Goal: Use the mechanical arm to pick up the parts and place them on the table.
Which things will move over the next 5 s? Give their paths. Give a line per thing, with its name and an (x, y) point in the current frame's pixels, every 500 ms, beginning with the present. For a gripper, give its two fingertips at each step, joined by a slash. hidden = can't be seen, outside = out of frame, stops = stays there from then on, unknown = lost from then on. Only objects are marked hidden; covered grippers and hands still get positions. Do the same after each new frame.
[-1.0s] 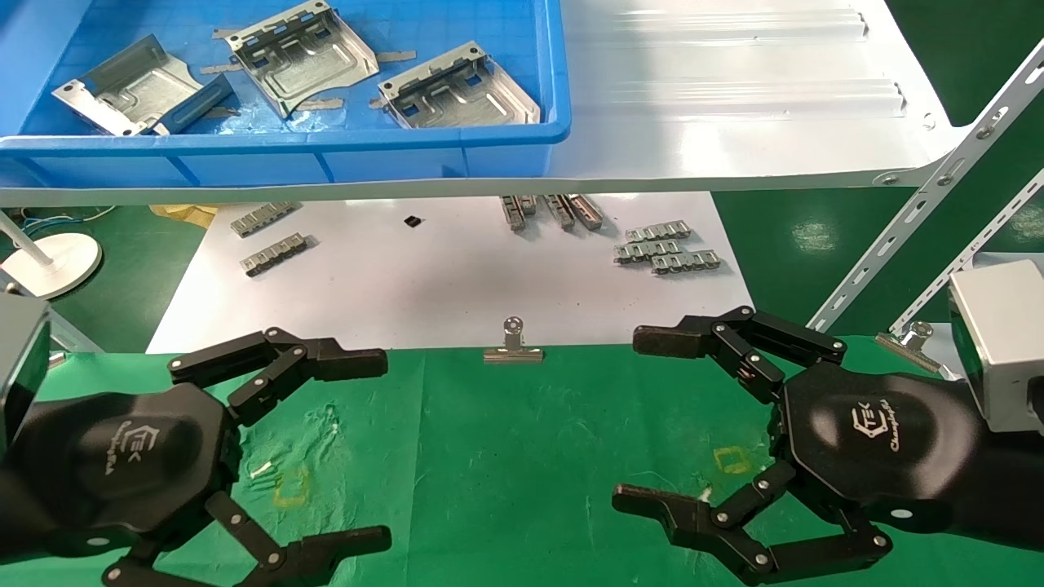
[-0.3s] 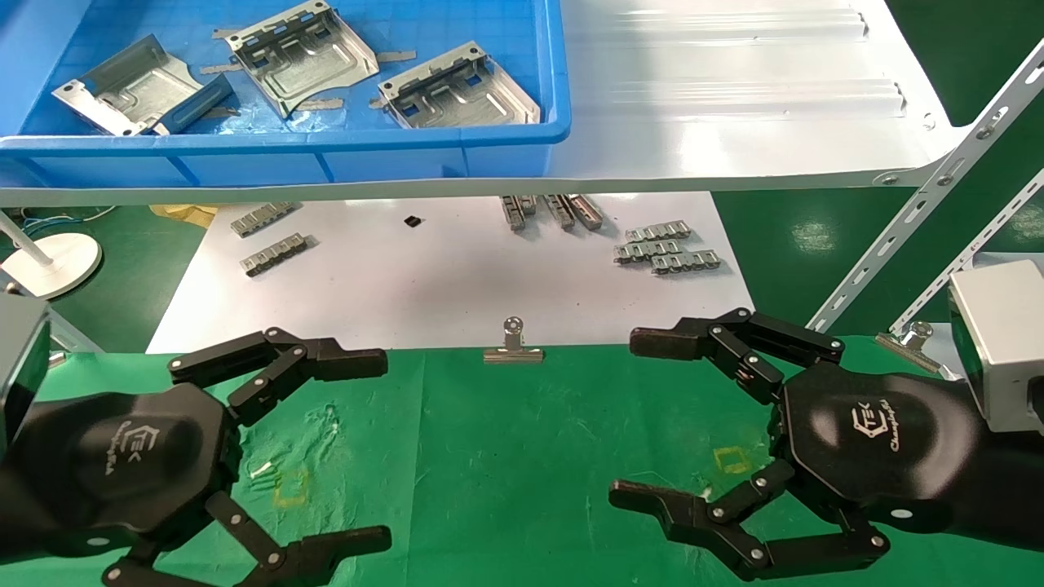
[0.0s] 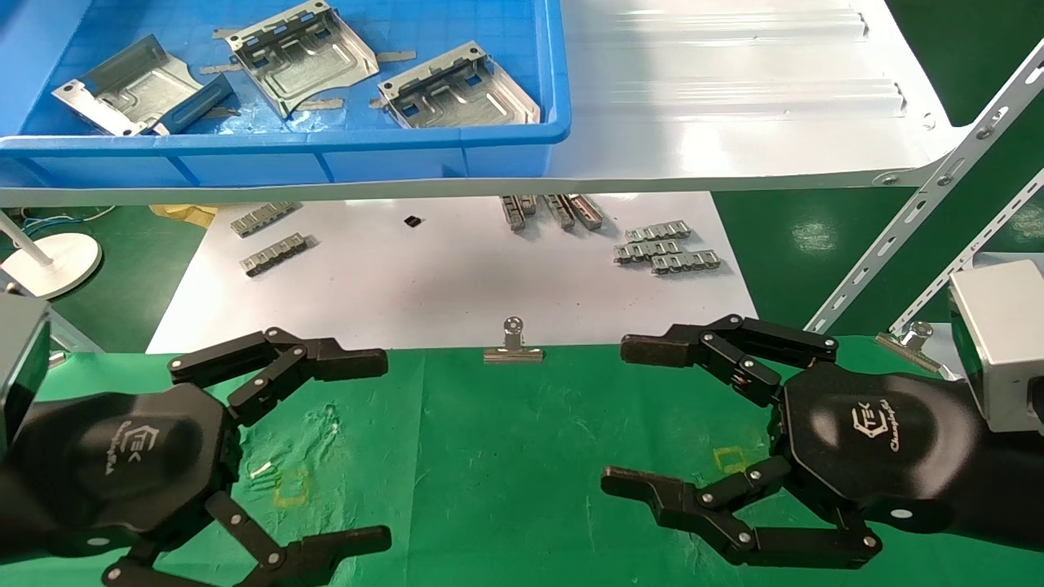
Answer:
stamped silver metal bracket: (302, 55) (302, 55) (302, 55) (302, 55) (302, 55) (302, 55) (311, 57) (334, 52) (338, 20) (371, 145) (314, 365)
robot's left gripper: (392, 535)/(389, 387) (392, 535)/(389, 387) (384, 471)/(375, 334) (359, 118)/(316, 41) (346, 5)/outside (332, 40)/outside (331, 57)/(292, 28) (319, 12)/(301, 0) outside (362, 74)/(358, 60) (329, 325)/(328, 311)
robot's right gripper: (696, 464)/(697, 349) (681, 435)/(683, 368) (675, 409)/(676, 390) (675, 402)/(675, 396) (675, 402)/(675, 396) (675, 405)/(675, 393) (678, 426)/(680, 375) (692, 458)/(693, 353) (704, 475)/(704, 344) stops

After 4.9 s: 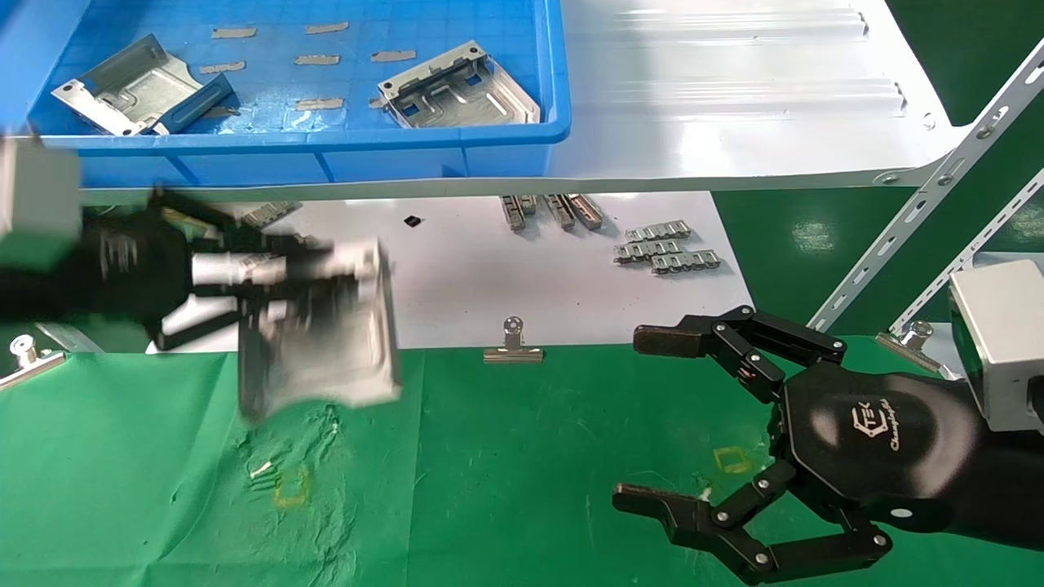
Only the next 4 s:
stamped silver metal bracket: (320, 329) (289, 505) (298, 490) stops
robot's left gripper: (334, 276)/(333, 263) (313, 432)/(314, 420) (306, 435)/(307, 419) (304, 398)/(297, 361) (306, 404)/(292, 340) (332, 406)/(315, 327) (357, 414)/(340, 325) (376, 450)/(364, 341) (392, 534)/(389, 386)

